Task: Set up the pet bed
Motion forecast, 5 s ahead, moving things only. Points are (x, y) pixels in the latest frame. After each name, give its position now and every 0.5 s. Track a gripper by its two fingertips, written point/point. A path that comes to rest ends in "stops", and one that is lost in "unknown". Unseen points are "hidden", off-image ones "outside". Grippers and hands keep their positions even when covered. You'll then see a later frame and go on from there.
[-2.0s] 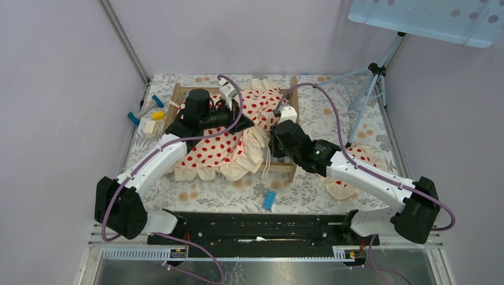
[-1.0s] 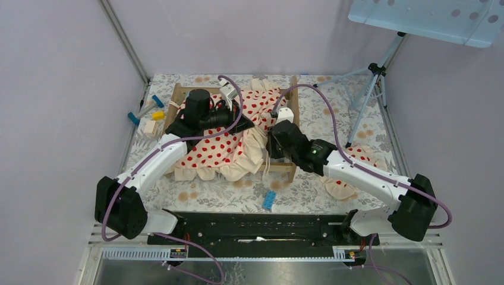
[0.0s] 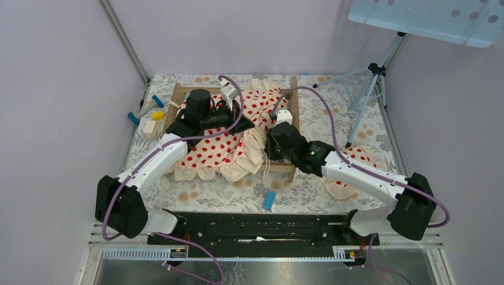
robot's left gripper: (254, 124)/(254, 124) (254, 124)/(254, 124) (254, 124)/(254, 124) (254, 124)/(254, 124) (255, 125)/(255, 125) (255, 128)/(255, 128) (253, 127)/(254, 127) (243, 128)/(244, 128) (240, 132)/(240, 132) stops
robot's right gripper: (265, 149)/(268, 148) (268, 147)/(268, 146) (277, 147)/(278, 147) (280, 133)/(280, 133) (280, 121)/(281, 121) (279, 116)/(280, 115) (276, 129)/(280, 128) (273, 144)/(278, 142) (265, 145)/(272, 143) (259, 151)/(267, 147) (264, 152)/(272, 148)

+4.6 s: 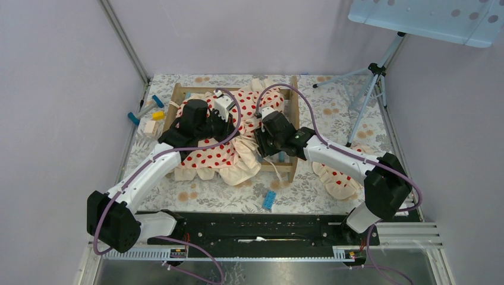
robot's left gripper: (239, 132)/(239, 132) (239, 132)/(239, 132) (239, 132)/(239, 132) (239, 132)/(239, 132) (239, 133)/(239, 134) (241, 134)/(242, 134) (255, 133)/(255, 133) (263, 139)/(264, 139) (262, 133)/(262, 133) stops
robot's right gripper: (259, 151)/(267, 147) (264, 152)/(273, 148) (259, 153)/(269, 148) (259, 149)/(260, 148) (275, 137)/(275, 137) (282, 124)/(282, 124) (290, 113)/(292, 113) (281, 119)/(296, 113) (289, 119)/(305, 114) (281, 119)/(295, 118) (275, 121)/(285, 121)

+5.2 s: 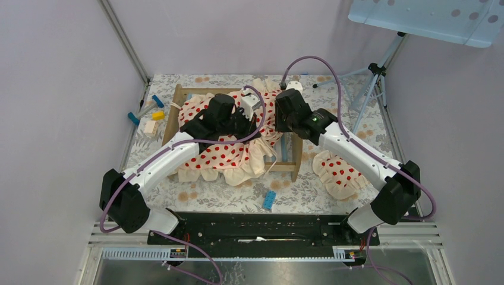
robot's left gripper: (260, 134)/(260, 134) (260, 133)/(260, 134) (260, 134)/(260, 134) (263, 133)/(263, 133) (275, 134)/(275, 134) (277, 136)/(278, 137) (267, 131)/(268, 131) (266, 134)/(266, 134) (266, 134)/(266, 134) (271, 140)/(271, 140) (284, 148)/(285, 148)
robot's right gripper: (277, 123)/(283, 123) (285, 124)/(285, 124) (291, 128)/(291, 128) (290, 127)/(295, 127) (302, 135)/(308, 136) (294, 158)/(301, 157) (268, 178)/(278, 175) (266, 170)/(275, 170) (269, 169)/(269, 169) (295, 181)/(295, 181) (307, 187)/(307, 188)

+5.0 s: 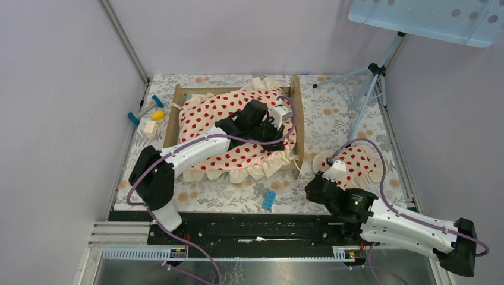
robot's left gripper: (284, 147)/(284, 148) (281, 145)/(287, 152) (239, 135)/(256, 143) (195, 161)/(215, 159) (195, 160)/(216, 158) (201, 163)/(220, 161) (197, 179)/(214, 171) (185, 176)/(201, 163) (182, 176)/(198, 164) (184, 174)/(200, 163) (187, 175)/(202, 164)
robot's right gripper: (307, 187)/(307, 187) (307, 187)/(316, 190) (306, 158)/(318, 161) (303, 146)/(316, 148) (326, 137)/(345, 145) (332, 131)/(354, 136) (330, 141)/(350, 144) (331, 137)/(352, 140) stops

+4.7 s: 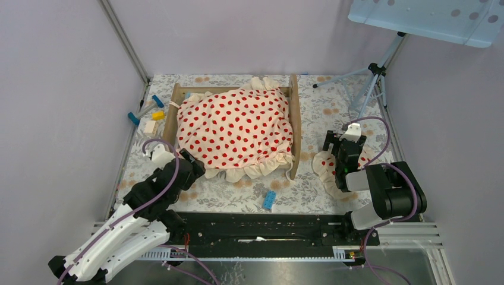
robot's left gripper: (185, 174)/(201, 163) (189, 175)/(204, 166) (190, 175)/(206, 166) (195, 175)/(211, 167) (216, 184)/(234, 180) (224, 177)/(243, 174) stops

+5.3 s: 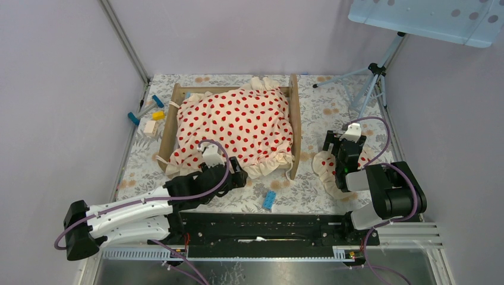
robot's left gripper: (227, 176)/(246, 173) (228, 176)/(246, 172) (227, 177)/(245, 174) (224, 178)/(243, 176) (223, 175)/(243, 174) (233, 160)/(255, 160) (256, 138)/(279, 139) (252, 145)/(274, 147) (278, 131)/(299, 137) (290, 135)/(306, 139) (294, 129)/(299, 130)
robot's right gripper: (331, 136)/(352, 139) (331, 136)/(352, 139) (331, 136)/(352, 139) (331, 136)/(352, 139) (331, 136)/(352, 139) (331, 136)/(352, 139) (331, 136)/(352, 139) (338, 130)/(359, 137) (338, 126)/(358, 137) (334, 136)/(352, 146) (330, 146)/(347, 154)

